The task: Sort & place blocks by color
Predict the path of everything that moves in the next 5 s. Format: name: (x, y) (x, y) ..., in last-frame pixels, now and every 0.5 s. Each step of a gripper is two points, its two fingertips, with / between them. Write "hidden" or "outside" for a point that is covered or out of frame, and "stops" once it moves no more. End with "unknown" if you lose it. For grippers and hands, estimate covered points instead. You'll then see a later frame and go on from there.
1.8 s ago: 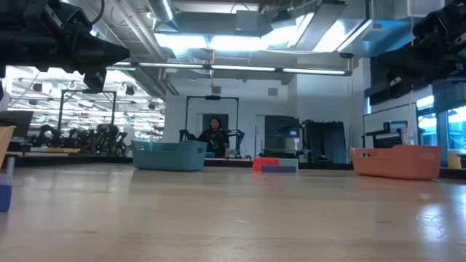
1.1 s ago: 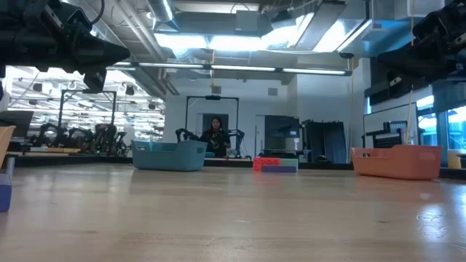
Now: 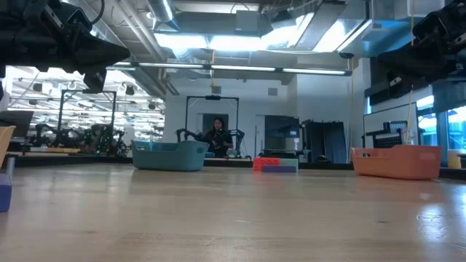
robot's left gripper: (131, 55)/(131, 55) (131, 55)/(131, 55) (131, 55)/(131, 55) (131, 55)/(131, 55) (131, 55)/(131, 55) (131, 55)/(131, 55) (131, 55)/(131, 55) (131, 55)/(131, 55) (131, 55)/(131, 55) (145, 27)/(144, 22) (156, 17)/outside

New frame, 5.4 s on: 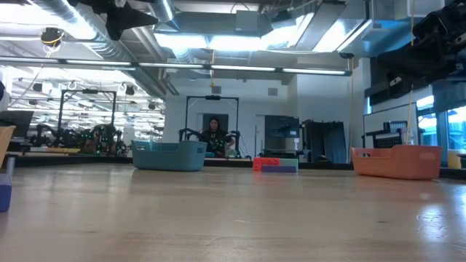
purple block: (2, 193) (2, 193) (2, 193) (2, 193) (2, 193) (2, 193) (2, 193) (2, 193) (2, 193) (28, 185) (80, 151)
robot's left gripper: (158, 21)/(157, 2) (158, 22)/(158, 3) (159, 19)/outside (159, 19)/outside (159, 19)/outside (143, 45)/(128, 18) (70, 125)/outside (60, 164)/outside (66, 174)/outside (74, 197)/outside (77, 198)/(47, 203)
robot's right gripper: (373, 61)/(372, 62) outside outside outside outside outside outside/(337, 4) stops

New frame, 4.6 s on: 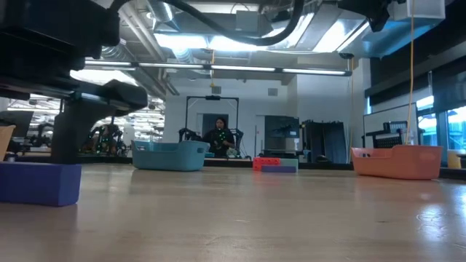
purple block: (35, 183) (91, 142) (125, 118) hidden hidden (187, 59) (173, 109) (164, 148) hidden hidden hidden
robot's left gripper: (78, 197)/outside (68, 196)/(54, 198) (186, 59)/(184, 57) outside outside (207, 31)/(208, 29) (160, 126)/(160, 125) (165, 153)/(165, 154) (164, 153)/(165, 154) (176, 119)/(177, 119) (198, 20)/(200, 6)
robot's right gripper: outside/(337, 6) outside/(337, 6) outside/(336, 6) outside/(333, 3) outside/(330, 7) outside/(330, 7) outside/(330, 7) outside/(330, 7) outside/(330, 7) outside/(329, 4) outside

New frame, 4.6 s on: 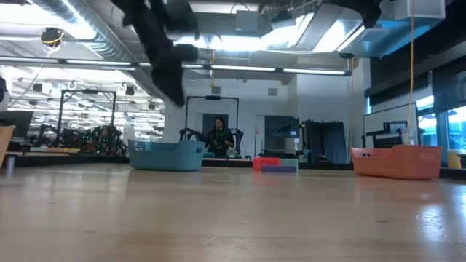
purple block: hidden hidden hidden hidden hidden hidden hidden hidden (438, 134) (320, 67) (319, 64)
robot's left gripper: (182, 101)/(185, 98) (196, 8)/outside outside stops
robot's right gripper: outside outside outside outside outside/(455, 41) outside outside outside (415, 130)/(410, 136) (308, 67)/(308, 78) (308, 63)/(307, 74)

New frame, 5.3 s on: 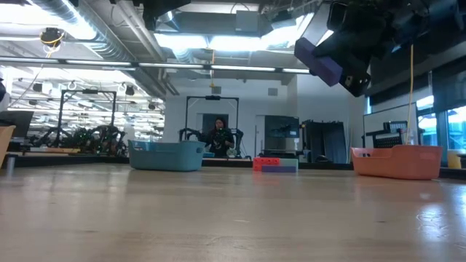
purple block: (318, 62) (291, 44) (264, 27) (246, 13) (243, 5) (242, 3) (242, 3) (231, 6) (182, 5) (160, 4) (157, 4)
robot's left gripper: outside outside (207, 0)/outside outside outside outside outside outside outside outside outside
robot's right gripper: (307, 61)/(306, 73) (300, 51)/(299, 63) (257, 29)/(258, 39) (239, 6)/(240, 16) outside/(238, 3) outside outside outside/(242, 6) outside/(294, 21) outside outside

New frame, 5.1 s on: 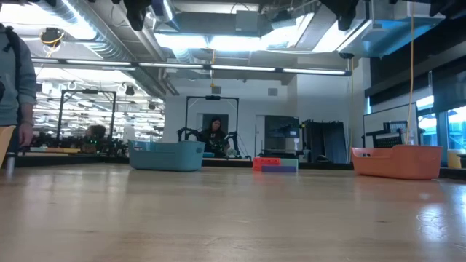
purple block: (157, 4) (162, 23) (167, 42) (171, 77) (173, 135) hidden hidden hidden hidden hidden hidden
robot's left gripper: outside outside outside (188, 87)/(191, 84) (187, 137)/(190, 137) (183, 150)/(185, 150) (181, 145)/(185, 144) (195, 70)/(200, 64) outside outside outside
robot's right gripper: outside outside outside outside outside stops

